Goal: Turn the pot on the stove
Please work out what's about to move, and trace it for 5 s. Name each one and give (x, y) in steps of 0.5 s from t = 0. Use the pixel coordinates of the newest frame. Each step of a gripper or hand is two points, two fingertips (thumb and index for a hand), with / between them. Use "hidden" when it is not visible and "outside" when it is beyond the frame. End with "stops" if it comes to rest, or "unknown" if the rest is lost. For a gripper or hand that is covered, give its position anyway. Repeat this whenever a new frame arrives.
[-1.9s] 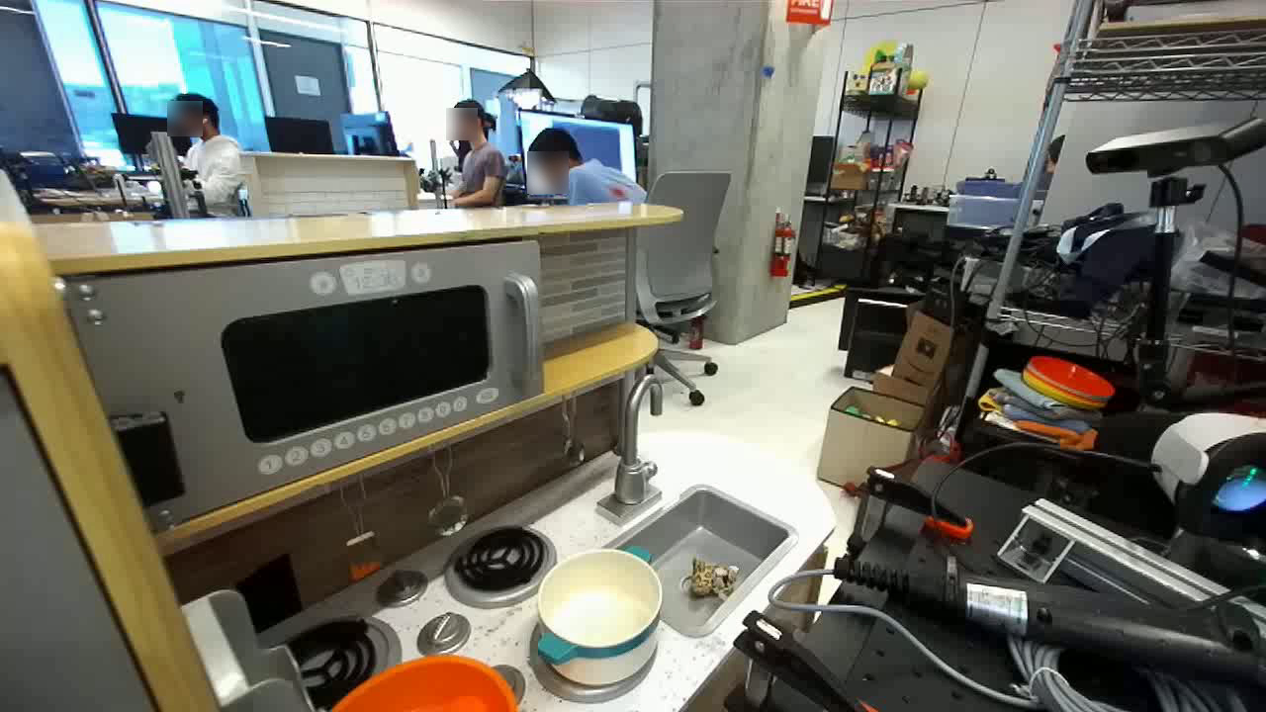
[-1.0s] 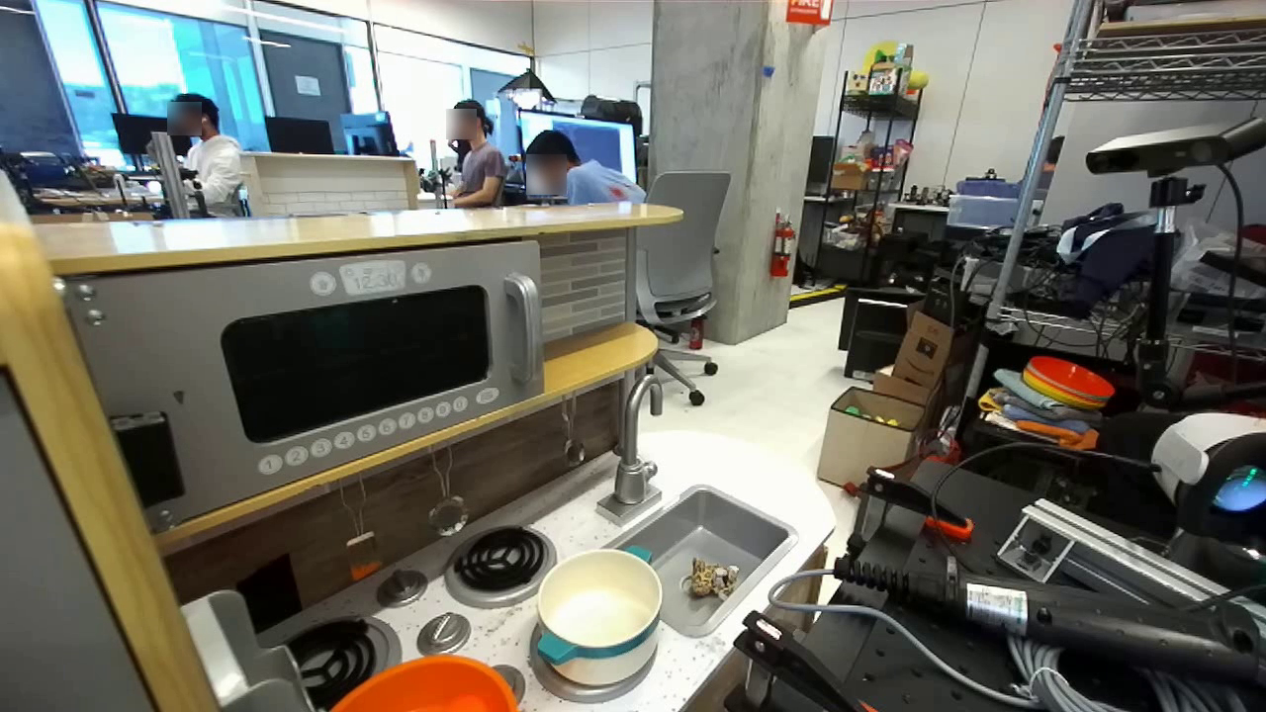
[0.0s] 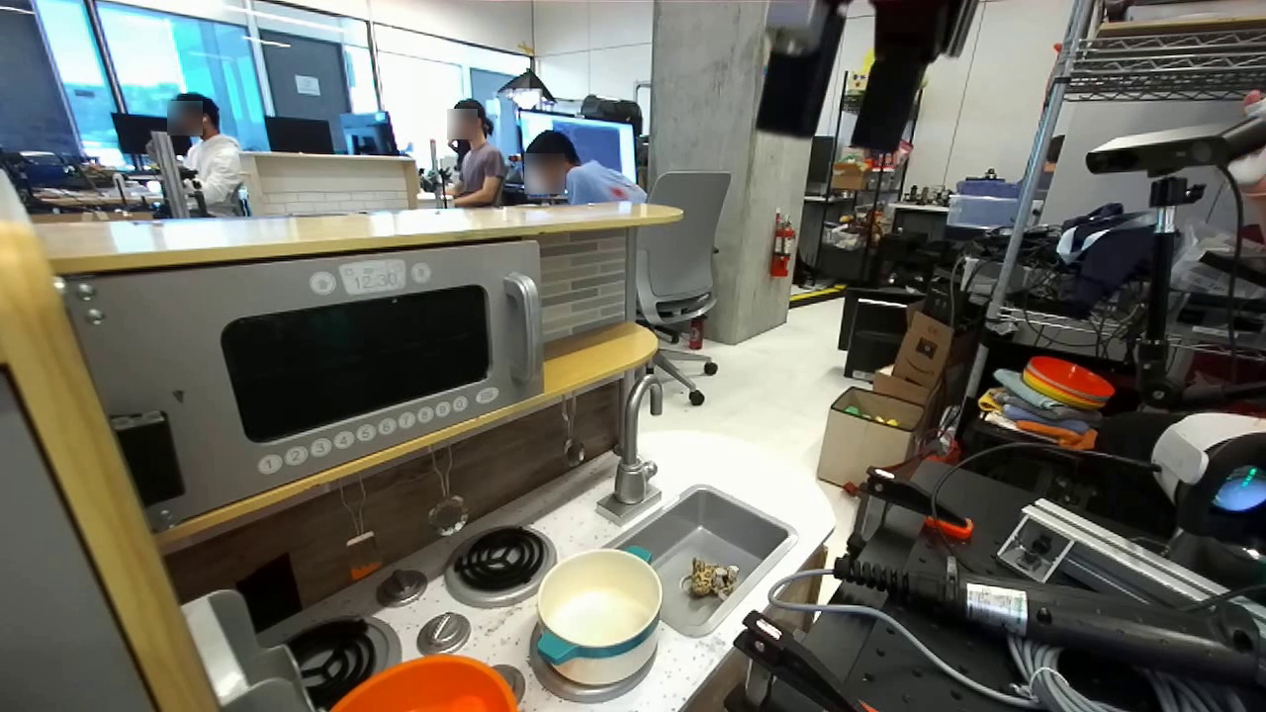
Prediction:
white pot with teal handles: (599, 615) (599, 615) (599, 615) (599, 615) (599, 615) (599, 615) (598, 616) (595, 616) (567, 600) (528, 594) (507, 607)
human hand: outside (1175, 195)/(1142, 219) (1110, 245)/(1092, 267) (1074, 287)/(1056, 301) (1043, 327)/(1025, 335) (1049, 359)/(1029, 369) (1059, 370)/(1039, 379) (1070, 378)/(1049, 387) (1093, 351)/(1061, 355) (1115, 338)/(1077, 346) (1139, 347)/(1106, 364)
gripper: (868, 150)/(787, 140) (765, 297)/(697, 348) (715, 380)/(667, 455) (671, 465)/(636, 547) (612, 525)/(590, 612) (608, 594)/(607, 689) (600, 606)/(610, 696) (610, 643)/(626, 710) (606, 664)/(610, 679) (550, 628)/(551, 631) (545, 658)/(549, 662)

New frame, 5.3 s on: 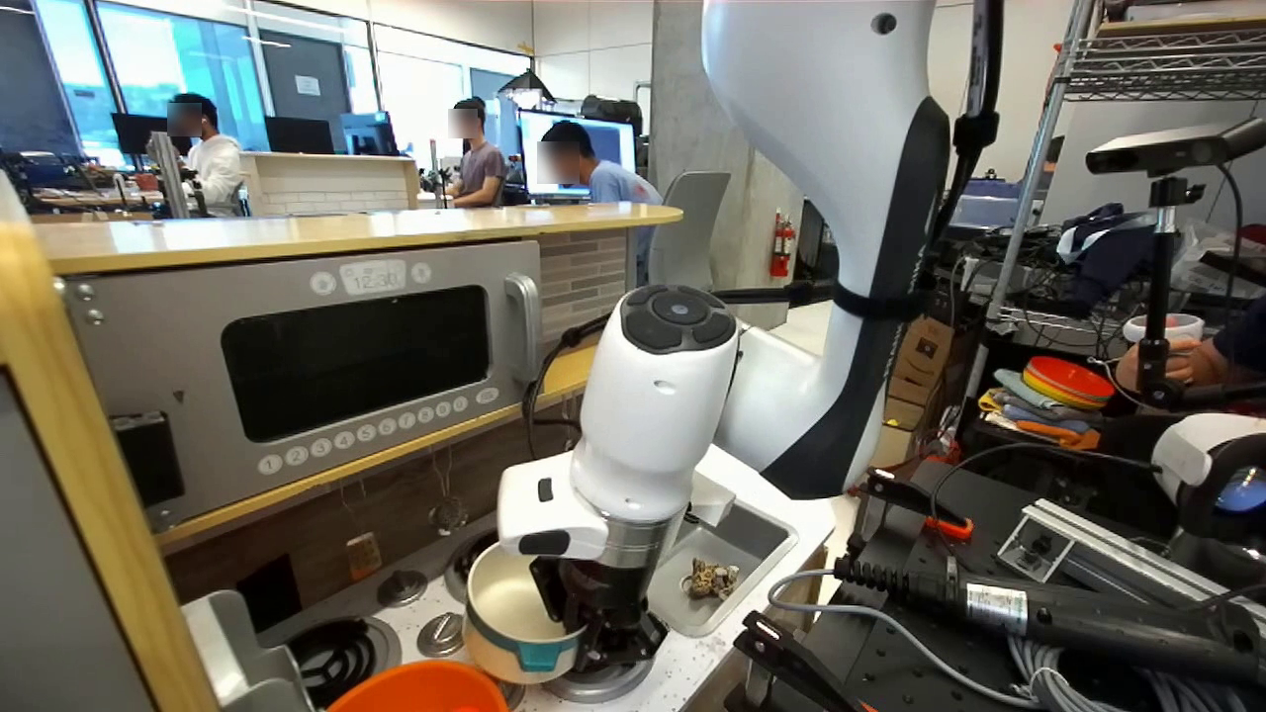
white pot with teal handles: (526, 611) (564, 614) (602, 626) (622, 627) (627, 621) (625, 618) (617, 616) stops
human hand: (1155, 346)/(1122, 362) (1144, 347)/(1110, 364) (1138, 345)/(1103, 363) (1125, 352)/(1087, 368) (1107, 365)/(1065, 379) (1121, 341)/(1081, 351) (1157, 294)/(1121, 296) (1204, 247)/(1177, 261) (1253, 200)/(1238, 233) (1255, 188)/(1236, 220) (1248, 182)/(1225, 208)
gripper: (575, 655)/(579, 658) (621, 640)/(625, 641) (658, 655)/(662, 655) (682, 638)/(686, 638) (678, 631)/(682, 631) (670, 642)/(689, 646) (619, 614)/(682, 639) (579, 510)/(650, 563) (675, 512)/(740, 585) (739, 520)/(786, 615) (741, 493)/(738, 584)

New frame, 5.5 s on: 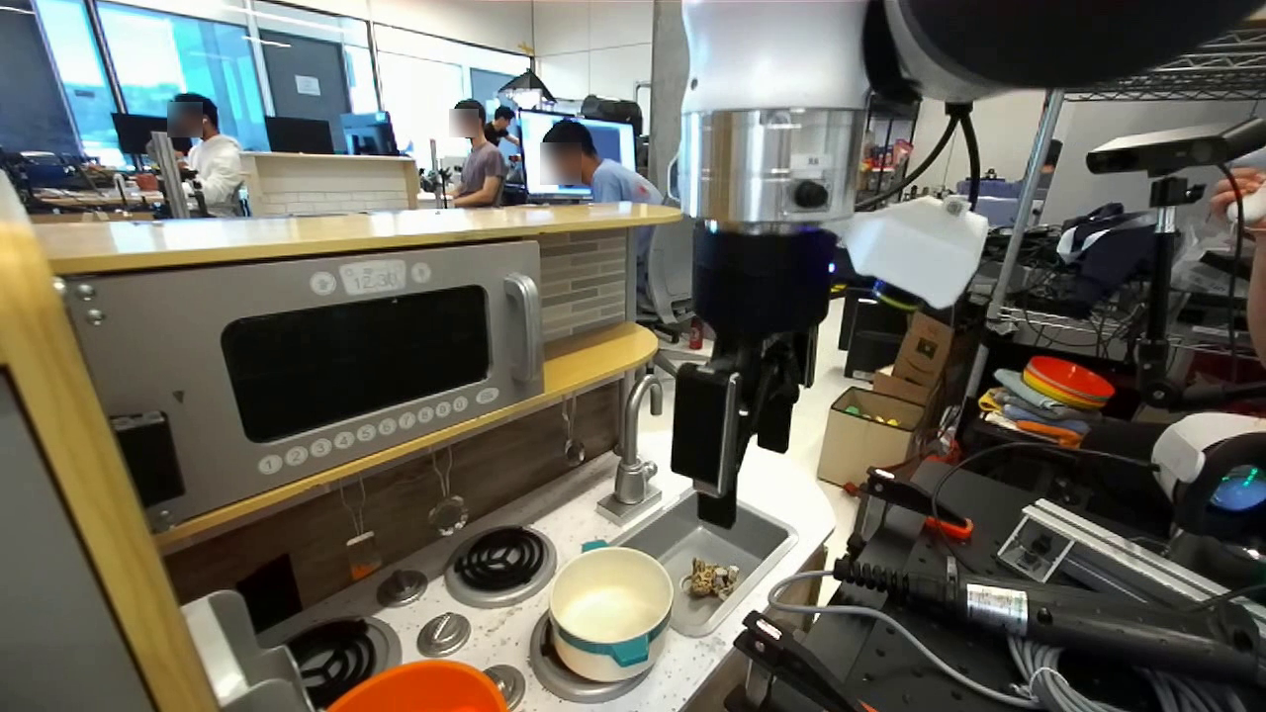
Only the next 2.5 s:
human hand: (1242, 176)/(1215, 198) (1248, 162)/(1227, 180) (1245, 172)/(1224, 188) (1237, 192)/(1211, 210) (1240, 222)/(1215, 237) outside
gripper: (769, 453)/(721, 522) (755, 405)/(678, 456) (754, 380)/(669, 426) (776, 393)/(699, 453) (779, 397)/(705, 460) (779, 397)/(705, 460)

